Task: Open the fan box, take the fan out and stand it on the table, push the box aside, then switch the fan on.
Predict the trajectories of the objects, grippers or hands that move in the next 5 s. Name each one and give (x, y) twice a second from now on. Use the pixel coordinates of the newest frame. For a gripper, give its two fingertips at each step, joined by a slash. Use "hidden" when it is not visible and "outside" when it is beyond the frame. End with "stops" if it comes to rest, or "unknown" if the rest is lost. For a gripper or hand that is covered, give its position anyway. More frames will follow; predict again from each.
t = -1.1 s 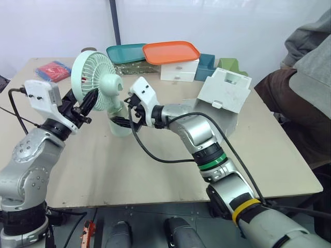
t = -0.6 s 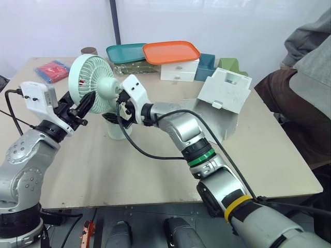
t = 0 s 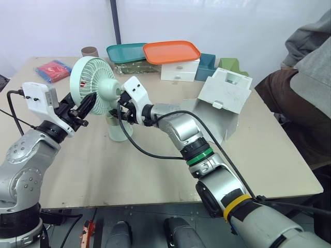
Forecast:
mint green desk fan: (101, 97) (101, 97) (103, 98) (112, 95) (124, 97) (126, 110) (126, 122) (126, 126) stops
left gripper: (96, 92)/(78, 88) (96, 93)/(77, 88) (88, 88)/(66, 83) (43, 67)/(17, 64) (63, 98)/(54, 95) (99, 130)/(94, 127) (120, 149)/(116, 146) (121, 151)/(118, 147) (123, 152)/(120, 149) stops
right gripper: (109, 111)/(114, 102) (108, 109)/(111, 104) (110, 109)/(113, 104) (119, 106)/(122, 102) (131, 111)/(133, 106) (133, 124)/(135, 118) (132, 135)/(135, 129) (132, 137)/(135, 131) stops

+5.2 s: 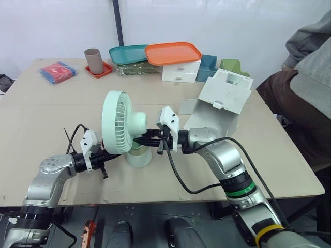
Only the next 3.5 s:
mint green desk fan: (126, 128) (126, 128) (125, 122) (122, 111) (118, 106) stops
left gripper: (126, 152)/(123, 149) (126, 152)/(123, 149) (118, 152)/(111, 146) (106, 153)/(91, 141) (105, 152)/(87, 140) (109, 153)/(91, 140) (114, 152)/(95, 140) (118, 152)/(99, 140)
right gripper: (133, 139)/(136, 133) (133, 139)/(136, 133) (131, 134)/(134, 128) (129, 124)/(132, 119) (125, 118)/(128, 113) (125, 126)/(134, 109) (143, 131)/(156, 113) (165, 134)/(182, 119)

